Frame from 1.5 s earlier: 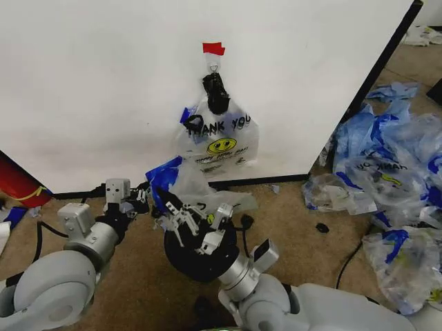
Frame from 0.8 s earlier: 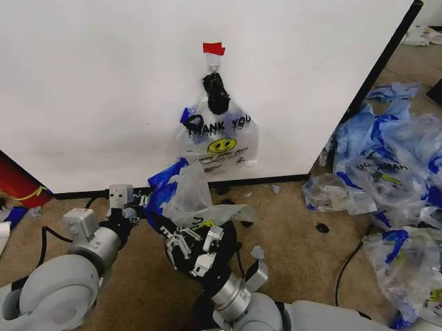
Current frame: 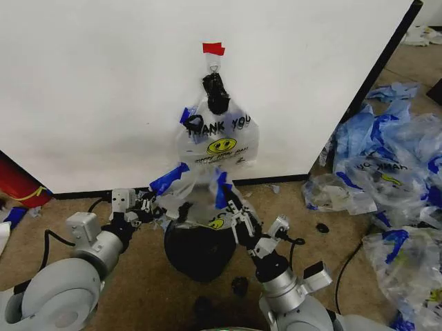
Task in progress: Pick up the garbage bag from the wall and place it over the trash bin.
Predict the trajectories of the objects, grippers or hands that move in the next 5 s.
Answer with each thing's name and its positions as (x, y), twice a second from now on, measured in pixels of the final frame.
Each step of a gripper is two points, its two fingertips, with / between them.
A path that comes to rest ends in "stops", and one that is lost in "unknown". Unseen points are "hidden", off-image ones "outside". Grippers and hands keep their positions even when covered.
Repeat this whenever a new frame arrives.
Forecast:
clear plastic bag with blue handles: (200, 199) (200, 198) (199, 198) (199, 199) (200, 201) (201, 205) (201, 209) (200, 211) stops
robot's right gripper: (224, 189)/(224, 189) (243, 183)/(243, 183) (241, 184)/(241, 184) (240, 190)/(240, 190) (233, 205)/(233, 205) (206, 215)/(206, 215) (178, 222)/(178, 222) (166, 224)/(166, 224) (188, 213)/(188, 213) (165, 219)/(165, 219) (200, 222)/(200, 222)

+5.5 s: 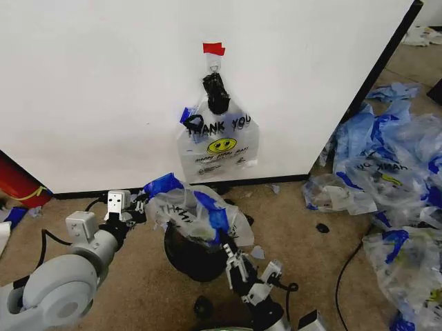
clear plastic bag with blue handles: (198, 211) (195, 210) (196, 210) (195, 211) (194, 212) (193, 212) (192, 212) (191, 210) (189, 208) stops
black mesh trash bin: (200, 246) (200, 246) (200, 246) (199, 245) (198, 244) (198, 243) (195, 238) stops
robot's left gripper: (149, 192)/(149, 192) (149, 193)/(149, 193) (149, 194)/(149, 194) (150, 195)/(150, 195) (149, 195)/(149, 195) (149, 198)/(150, 198) (147, 196)/(147, 196) (147, 197)/(147, 197) (147, 200)/(147, 200) (147, 202)/(147, 202) (146, 206)/(146, 206)
robot's right gripper: (220, 233)/(220, 233) (239, 222)/(239, 222) (244, 230)/(244, 230) (241, 233)/(241, 233) (230, 238)/(230, 238) (209, 243)/(209, 243) (207, 244)/(207, 244) (211, 233)/(211, 233) (210, 219)/(210, 219) (215, 220)/(215, 220) (204, 220)/(204, 220)

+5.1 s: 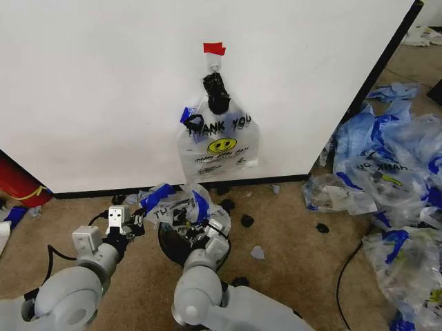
clear plastic bag with blue handles: (186, 208) (186, 210) (185, 211) (190, 210) (198, 208) (199, 214) (196, 224) (196, 233) (195, 246) stops
robot's left gripper: (146, 207)/(146, 207) (144, 208)/(144, 208) (142, 206)/(142, 206) (144, 204)/(144, 204) (148, 206)/(148, 206) (148, 217)/(148, 217) (146, 236)/(146, 236) (145, 248)/(145, 248) (142, 266)/(142, 266) (138, 272)/(138, 272) (139, 264)/(140, 264)
robot's right gripper: (202, 221)/(202, 221) (201, 222)/(201, 222) (210, 223)/(210, 223) (235, 211)/(235, 211) (257, 215)/(257, 215) (259, 232)/(258, 232) (258, 246)/(257, 246) (262, 252)/(262, 252) (264, 258)/(264, 258) (264, 251)/(263, 251) (263, 247)/(263, 247)

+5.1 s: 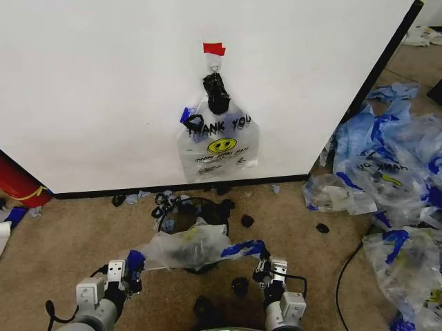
clear plastic bag with blue handles: (194, 248) (196, 244) (197, 237) (199, 226) (202, 226) (203, 229) (202, 235) (200, 240) (198, 245) (196, 248) (195, 249)
robot's left gripper: (140, 263)/(140, 263) (143, 245)/(143, 245) (146, 236)/(147, 236) (150, 225)/(150, 225) (154, 221)/(154, 221) (153, 236)/(153, 236) (154, 248)/(154, 248) (151, 260)/(152, 260) (147, 266)/(148, 266) (142, 266)/(142, 266) (144, 264)/(144, 264)
robot's right gripper: (263, 246)/(263, 246) (263, 249)/(263, 249) (261, 247)/(261, 247) (264, 241)/(264, 241) (270, 232)/(270, 232) (270, 241)/(270, 241) (271, 248)/(271, 248) (272, 253)/(272, 253) (270, 251)/(270, 251) stops

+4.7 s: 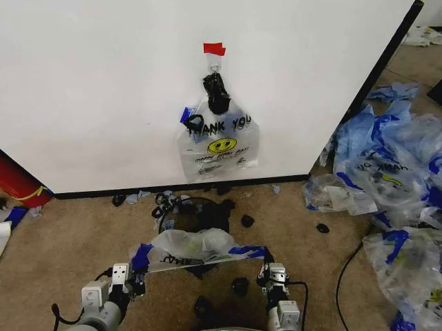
robot's left gripper: (142, 266)/(142, 266) (141, 264)/(147, 264) (133, 266)/(156, 265) (132, 260)/(163, 259) (136, 249)/(167, 249) (138, 238)/(168, 237) (128, 244)/(160, 245) (115, 228)/(148, 229) (110, 216)/(143, 218) (120, 217)/(151, 219) (117, 208)/(149, 210)
robot's right gripper: (267, 250)/(267, 250) (272, 250)/(265, 249) (283, 251)/(260, 251) (287, 253)/(258, 253) (285, 251)/(255, 252) (277, 246)/(248, 248) (281, 246)/(252, 248) (280, 245)/(250, 247) (279, 245)/(250, 247) (282, 243)/(252, 244) (280, 241)/(250, 242)

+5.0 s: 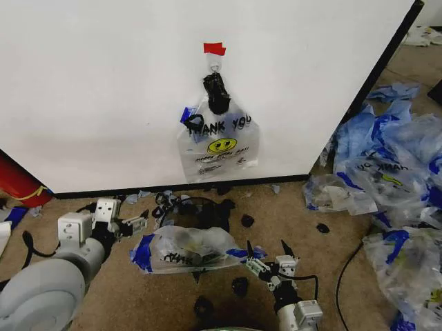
robot's left gripper: (117, 208)/(149, 210) (148, 191)/(177, 198) (135, 192)/(158, 202) (110, 165)/(133, 169) (122, 131)/(141, 132) (146, 165)/(165, 175) (180, 219)/(192, 232) (192, 196)/(205, 210) (183, 187)/(195, 199) (174, 193)/(184, 203) (171, 198)/(181, 207)
robot's right gripper: (280, 241)/(250, 242) (268, 236)/(240, 237) (266, 236)/(238, 236) (273, 225)/(245, 225) (281, 219)/(254, 218) (283, 215)/(255, 213) stops

